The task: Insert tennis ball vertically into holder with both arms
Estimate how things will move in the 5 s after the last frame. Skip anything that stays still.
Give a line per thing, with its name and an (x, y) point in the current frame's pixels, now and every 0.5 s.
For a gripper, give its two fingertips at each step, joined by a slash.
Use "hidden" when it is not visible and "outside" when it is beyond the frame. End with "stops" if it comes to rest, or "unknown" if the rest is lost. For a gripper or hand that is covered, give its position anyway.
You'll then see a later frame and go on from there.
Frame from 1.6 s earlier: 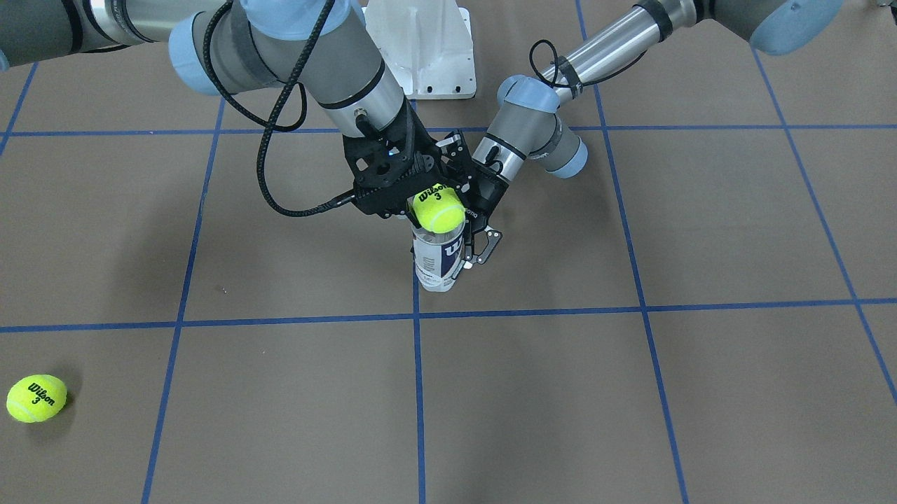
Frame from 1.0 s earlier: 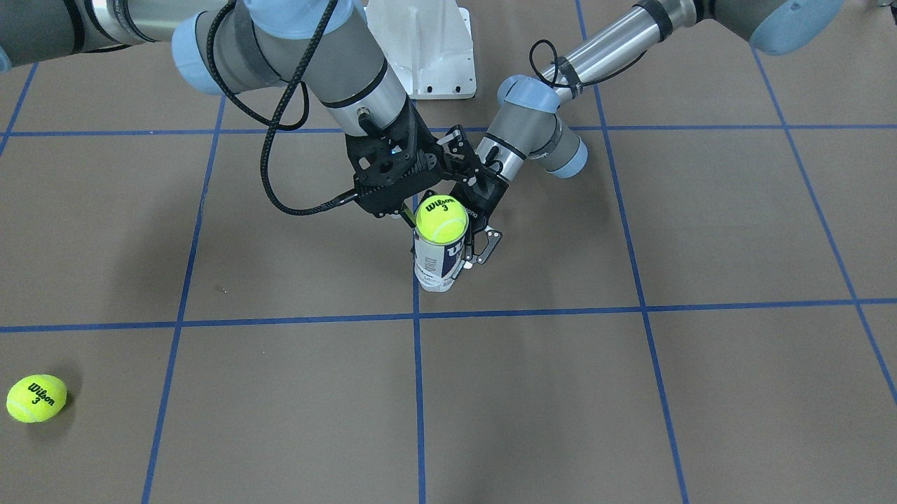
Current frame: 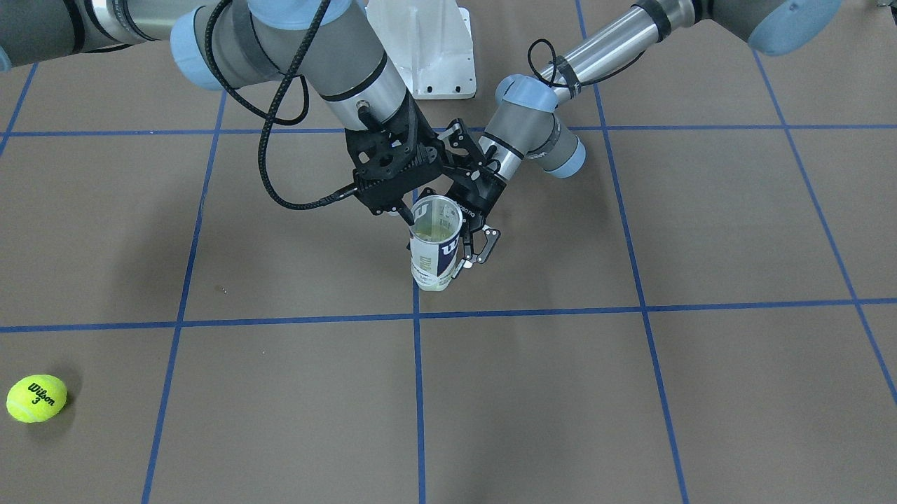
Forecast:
yellow tennis ball: (36, 398) (36, 398) (36, 398) (36, 398) (36, 398) (36, 398) (36, 398) (36, 398) (36, 398) (34, 399) (55, 401)
robot's right gripper: (472, 195)/(412, 222) (467, 196)/(407, 223) (392, 244)/(325, 264) (218, 342)/(143, 356) (47, 374)/outside (9, 362)/outside (30, 366)/outside (49, 374)/outside (50, 384)/outside (61, 384)/outside (59, 390)/(10, 407)

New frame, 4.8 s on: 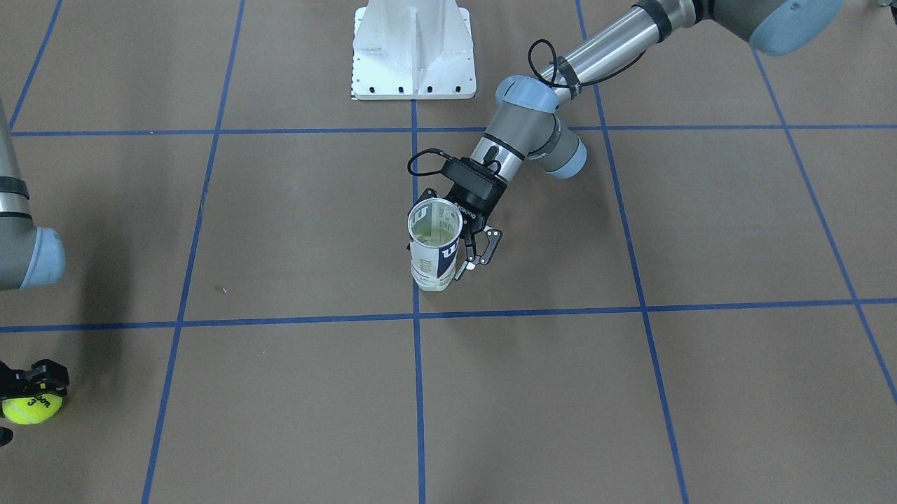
yellow tennis ball: (32, 400) (94, 401) (155, 402) (227, 387) (352, 286) (422, 231) (428, 227) (435, 223) stops
robot's right gripper: (61, 385)/(3, 406) (56, 410)/(8, 428) (136, 427)/(85, 441) (340, 329)/(293, 342) (415, 253)/(369, 268) (453, 222)/(410, 237) (460, 214)/(417, 229) (464, 198)/(404, 220) (460, 192)/(399, 214) (455, 190)/(397, 210) (431, 205)/(427, 207)

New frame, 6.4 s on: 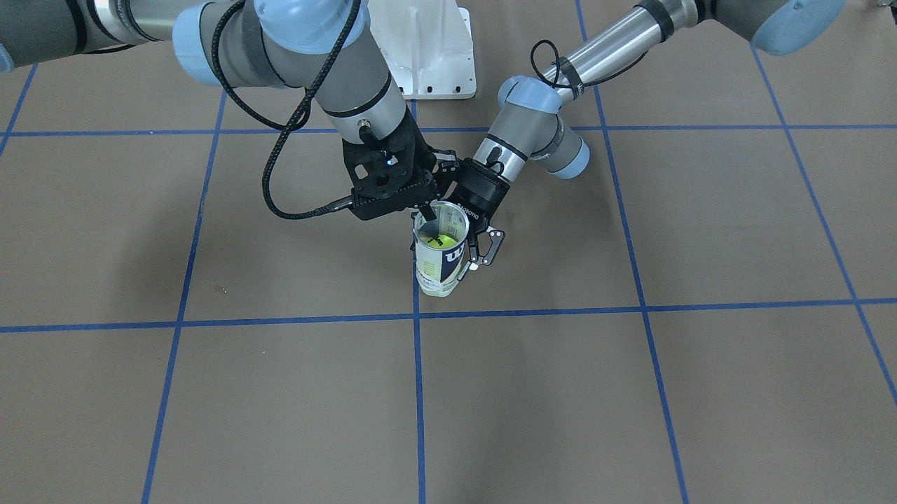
robot's left gripper: (455, 279)/(412, 251) (456, 280)/(413, 252) (470, 275)/(427, 246) (532, 239)/(491, 210) (597, 237)/(552, 206) (739, 268)/(683, 243) (826, 293)/(764, 274) outside/(891, 281) outside outside outside
robot's right gripper: (429, 218)/(429, 218) (442, 212)/(421, 218) (455, 204)/(393, 222) (439, 213)/(375, 231) (338, 260)/(270, 269) (136, 319)/(64, 325) outside outside outside outside outside

